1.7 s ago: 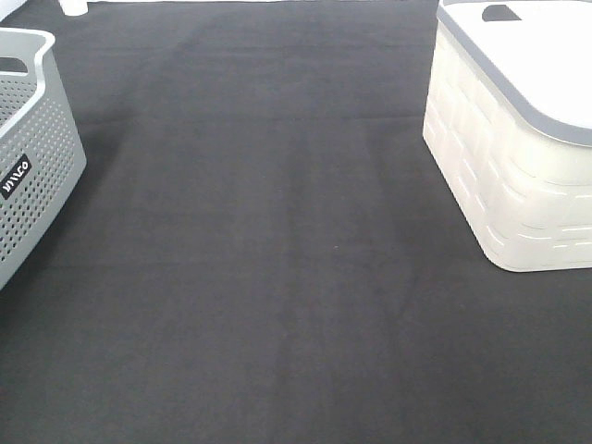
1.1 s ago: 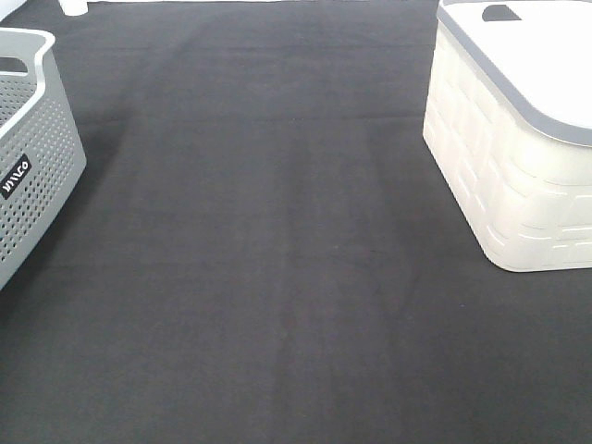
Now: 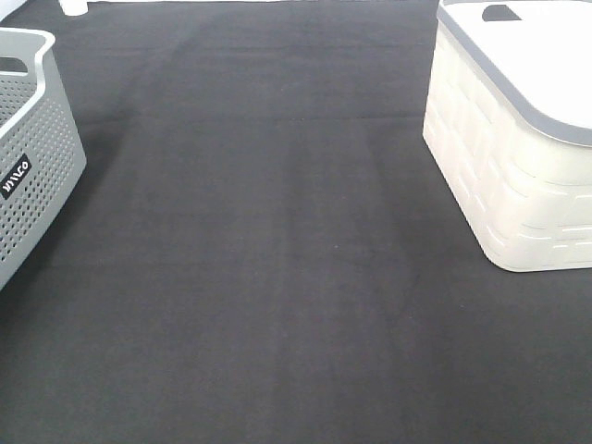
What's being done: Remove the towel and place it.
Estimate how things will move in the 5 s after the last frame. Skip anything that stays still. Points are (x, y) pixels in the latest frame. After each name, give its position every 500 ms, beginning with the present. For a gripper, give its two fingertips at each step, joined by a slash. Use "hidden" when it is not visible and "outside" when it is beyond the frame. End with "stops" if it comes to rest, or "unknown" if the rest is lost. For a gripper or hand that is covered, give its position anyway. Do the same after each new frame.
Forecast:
purple-gray towel: hidden hidden hidden hidden hidden hidden (6, 105) (26, 96) (124, 97) (219, 98) (279, 104)
right gripper: outside outside outside outside outside outside outside outside outside (474, 63)/(476, 81) (437, 60)/(438, 77)

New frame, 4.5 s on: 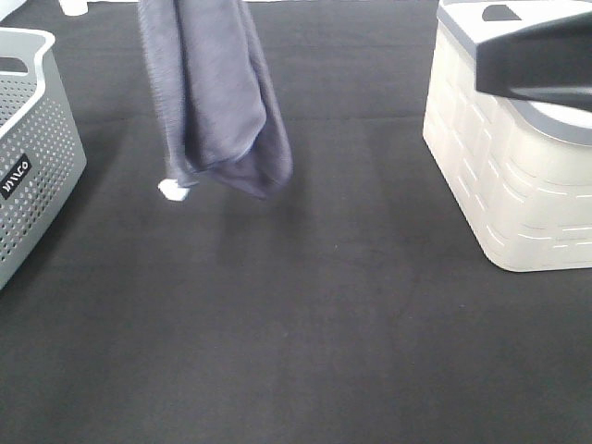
purple-gray towel: (216, 98) (275, 103) (319, 111) (321, 112) (318, 108) (308, 108) (308, 114) (318, 114) (311, 119) (325, 130) (338, 143)
right gripper: (476, 63)/(478, 81) (439, 60)/(441, 77) (399, 58)/(401, 74) (328, 105)/(331, 119) (288, 149)/(294, 162) (299, 163)/(306, 176) (299, 146)/(305, 159) (277, 129)/(283, 142) (276, 152)/(282, 165) (322, 164)/(330, 178) (359, 189)/(368, 204)

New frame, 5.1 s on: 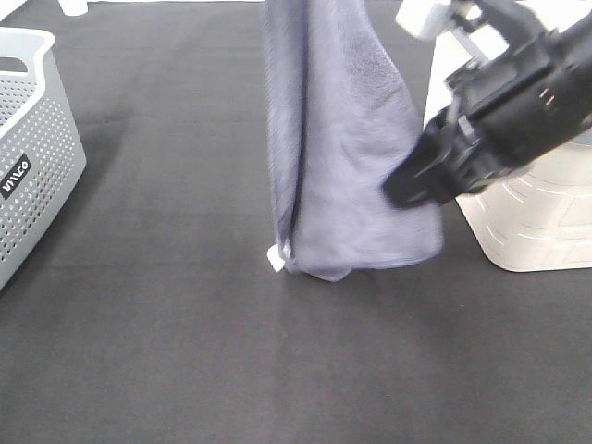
purple-gray towel: (347, 150) (331, 126) (300, 96) (284, 84) (268, 71) (257, 68) (255, 81) (268, 126) (270, 148) (270, 173) (270, 192)
left gripper: outside outside outside outside outside outside (165, 57)/(170, 59) (157, 113)/(162, 115) (154, 172)/(159, 174) (146, 214)/(152, 216) (138, 239)/(145, 241)
right gripper: (383, 188)/(393, 203) (451, 54)/(461, 66) (414, 3)/(424, 7) outside outside outside (337, 80)/(342, 81) (358, 133)/(364, 135) (364, 170)/(369, 172) (377, 213)/(383, 215) (379, 252)/(386, 254)

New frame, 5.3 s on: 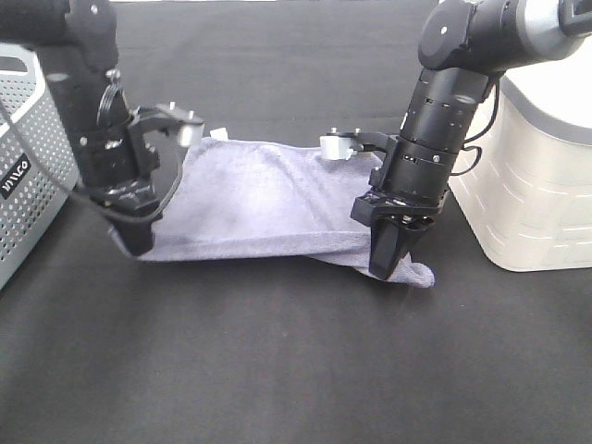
purple-gray towel: (270, 203) (260, 222) (260, 240) (256, 249) (255, 253) (255, 253) (255, 253) (255, 253) (255, 253) (262, 255) (264, 256)
left gripper: (133, 253)/(140, 254) (113, 277)/(119, 279) (102, 282)/(109, 284) (91, 300)/(98, 302) (79, 296)/(102, 312) (75, 294)/(105, 314) (74, 295)/(107, 313) (75, 294)/(109, 312) (76, 293)/(109, 312) (78, 291)/(112, 309) (81, 284)/(114, 301)
right gripper: (378, 277)/(385, 278) (359, 292)/(366, 294) (370, 336)/(379, 336) (369, 356)/(394, 347) (365, 339)/(399, 326) (360, 328)/(396, 316) (355, 323)/(392, 312) (357, 328)/(391, 313) (361, 321)/(392, 306) (365, 366)/(394, 350) (366, 362)/(396, 346)

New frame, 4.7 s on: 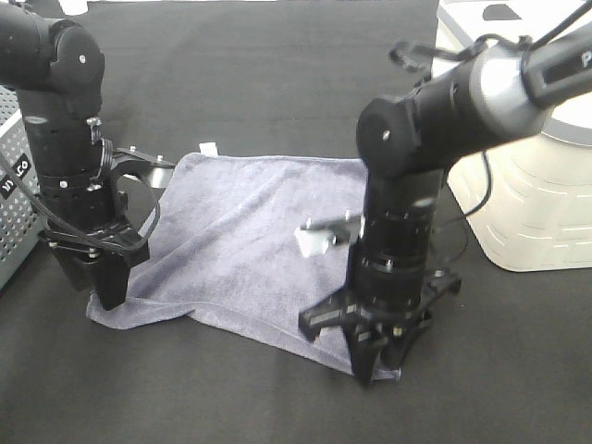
purple-gray towel: (264, 256) (264, 256) (264, 256) (264, 256) (263, 257) (262, 258) (260, 260) (258, 264) (256, 267) stops
left gripper: (80, 290)/(113, 308) (81, 280)/(115, 297) (77, 286)/(105, 300) (78, 294)/(102, 306) (85, 303)/(105, 313) (88, 315)/(99, 320) (93, 316)/(104, 322) (99, 307)/(119, 317) (112, 297)/(140, 312) (178, 288)/(200, 299) (215, 312)/(233, 321)
right gripper: (364, 384)/(394, 368) (367, 352)/(396, 334) (378, 349)/(407, 331) (386, 352)/(414, 333) (388, 353)/(416, 335) (392, 356)/(419, 337) (392, 356)/(420, 337) (390, 354)/(418, 335) (392, 349)/(420, 331) (418, 331)/(452, 313) (445, 315)/(483, 299)

